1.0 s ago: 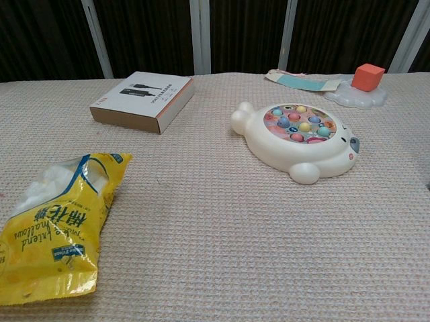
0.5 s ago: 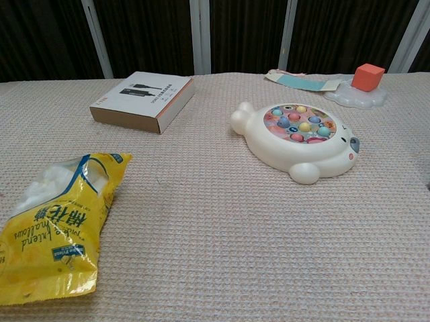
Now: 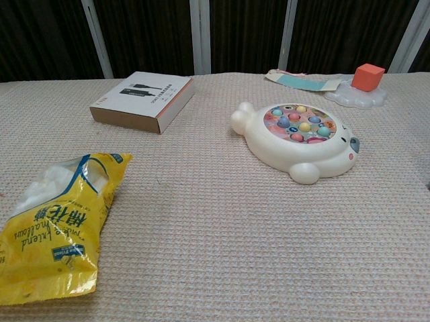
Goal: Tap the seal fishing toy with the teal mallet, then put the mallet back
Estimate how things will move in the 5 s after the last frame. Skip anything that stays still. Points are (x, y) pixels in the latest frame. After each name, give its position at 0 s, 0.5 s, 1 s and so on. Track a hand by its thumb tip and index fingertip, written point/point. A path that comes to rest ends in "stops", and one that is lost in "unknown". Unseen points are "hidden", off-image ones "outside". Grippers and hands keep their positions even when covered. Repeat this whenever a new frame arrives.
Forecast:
teal toy mallet: hidden hidden hidden hidden hidden hidden hidden hidden (427, 99) (364, 84) (341, 104)
right robot hand: outside outside outside outside outside outside outside outside outside (368, 91)/(363, 74) (346, 107)/(338, 94)

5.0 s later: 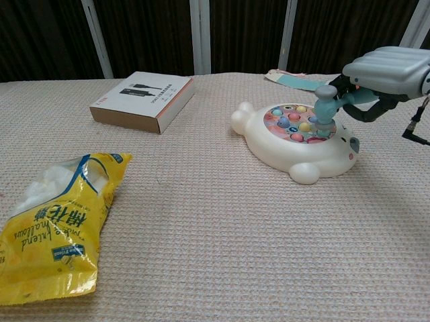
teal toy mallet: (341, 104) (341, 111) (332, 100) (318, 101) (326, 98) (368, 92) (415, 116) (424, 138) (427, 148) (428, 151) (428, 152)
right robot hand: (346, 107)/(338, 94) (346, 115)/(338, 102) (337, 103)/(330, 90) (324, 105)/(317, 92) (332, 103)/(325, 90) (373, 98)/(366, 84) (420, 122)/(412, 109) (429, 141)/(422, 129) outside (429, 161)/(418, 138) (429, 160)/(410, 135)

